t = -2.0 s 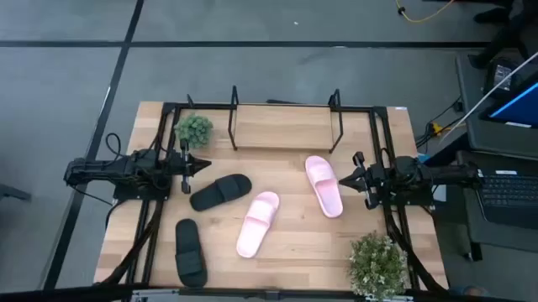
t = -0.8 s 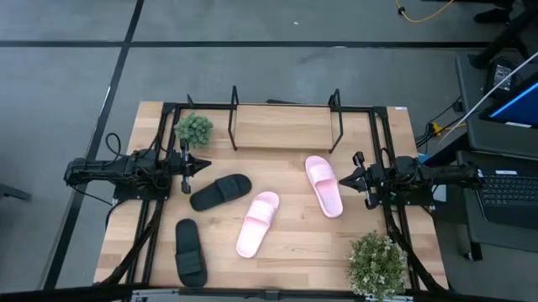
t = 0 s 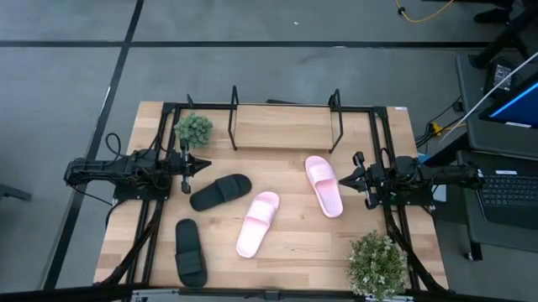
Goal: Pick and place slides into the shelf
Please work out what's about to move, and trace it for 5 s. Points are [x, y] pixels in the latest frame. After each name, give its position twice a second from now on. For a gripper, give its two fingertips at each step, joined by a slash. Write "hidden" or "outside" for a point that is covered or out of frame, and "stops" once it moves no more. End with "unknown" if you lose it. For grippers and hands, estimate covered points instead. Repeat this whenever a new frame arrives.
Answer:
robot's left gripper: [212, 163]/[212, 163] [212, 163]/[212, 163] [212, 163]/[212, 163] [212, 163]/[212, 163] [212, 163]/[212, 163] [212, 163]/[212, 163] [211, 169]/[211, 169] [212, 175]/[212, 175] [213, 172]/[213, 172] [213, 171]/[213, 171] [213, 165]/[213, 165]
robot's right gripper: [339, 183]/[339, 182] [339, 183]/[339, 182] [339, 183]/[339, 182] [339, 183]/[339, 182] [339, 184]/[339, 182] [339, 183]/[339, 182] [338, 179]/[338, 178] [341, 189]/[341, 189] [339, 177]/[339, 177] [336, 171]/[336, 171] [328, 174]/[328, 174]

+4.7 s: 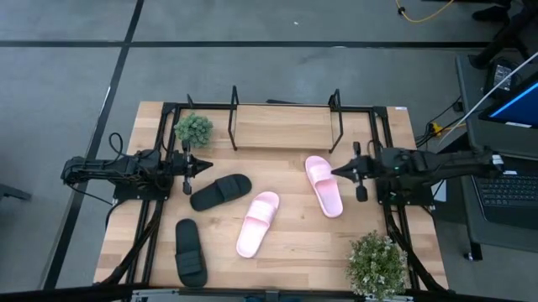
pink slide sandal: [324, 186] [324, 186] [324, 186] [324, 186] [324, 186] [324, 186] [324, 186] [324, 186] [324, 186] [321, 185] [318, 170]
robot's right gripper: [331, 174]/[331, 174] [326, 176]/[326, 176] [326, 182]/[326, 181] [325, 183]/[326, 178] [324, 183]/[325, 175] [329, 181]/[329, 173] [327, 182]/[327, 174] [326, 180]/[326, 175] [326, 177]/[326, 176] [324, 176]/[324, 176] [320, 161]/[320, 161]

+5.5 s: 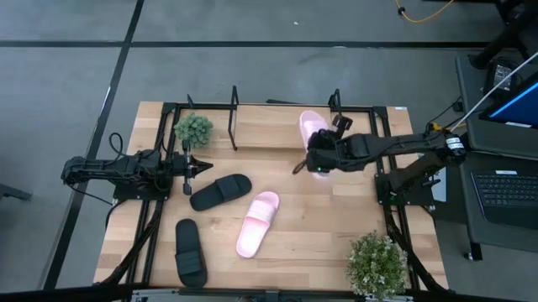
pink slide sandal: [316, 144] [318, 134] [319, 124] [319, 124] [318, 126] stops
robot's right gripper: [322, 133]/[323, 133] [323, 119]/[323, 118] [326, 113]/[326, 112] [321, 116]/[321, 116] stops

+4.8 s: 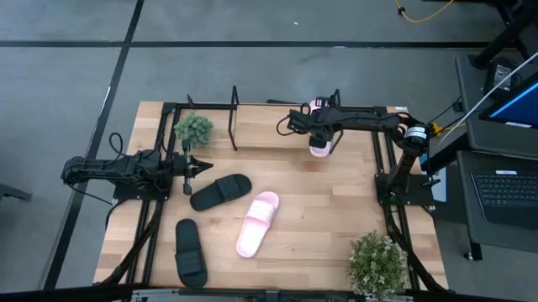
robot's right gripper: [322, 118]/[322, 117] [322, 118]/[322, 118] [323, 117]/[323, 117] [323, 117]/[323, 117] [322, 119]/[322, 119] [322, 121]/[323, 117] [322, 122]/[323, 117] [324, 122]/[325, 117] [313, 121]/[315, 116] [307, 136]/[307, 136] [296, 170]/[296, 170]

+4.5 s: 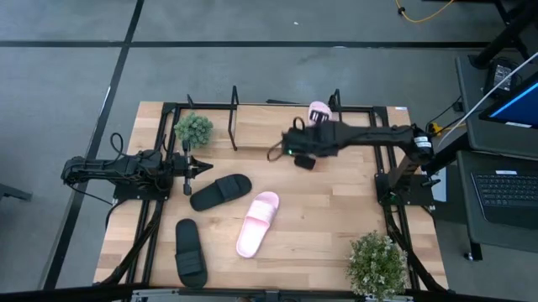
robot's left gripper: [214, 166]/[214, 166] [214, 168]/[214, 168] [214, 171]/[214, 171] [211, 182]/[211, 182] [217, 185]/[217, 185] [231, 183]/[231, 183] [245, 194]/[245, 194] [250, 213]/[250, 213] [257, 213]/[257, 213] [255, 214]/[254, 218] [256, 215]/[255, 221]
robot's right gripper: [307, 136]/[307, 136] [296, 170]/[296, 170] [305, 178]/[305, 178] [308, 187]/[308, 187] [307, 187]/[307, 187] [308, 187]/[308, 187] [308, 187]/[308, 187] [309, 188]/[309, 188] [309, 191]/[309, 191] stops

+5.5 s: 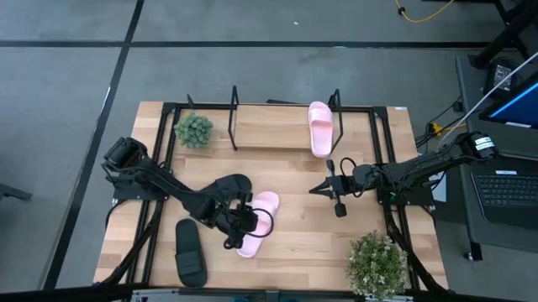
pink slide sandal: [257, 224] [257, 224] [257, 224] [257, 224] [257, 223] [260, 218] [269, 200] [279, 162] [286, 135] [291, 123] [295, 121]
robot's left gripper: [258, 216]/[256, 221] [258, 212]/[257, 217] [256, 211]/[255, 216] [256, 211]/[254, 216] [255, 213]/[255, 214] [259, 209]/[259, 209] [267, 189]/[267, 189] [277, 149]/[277, 149] [282, 121]/[282, 121] [283, 111]/[283, 111] [291, 108]/[291, 108]

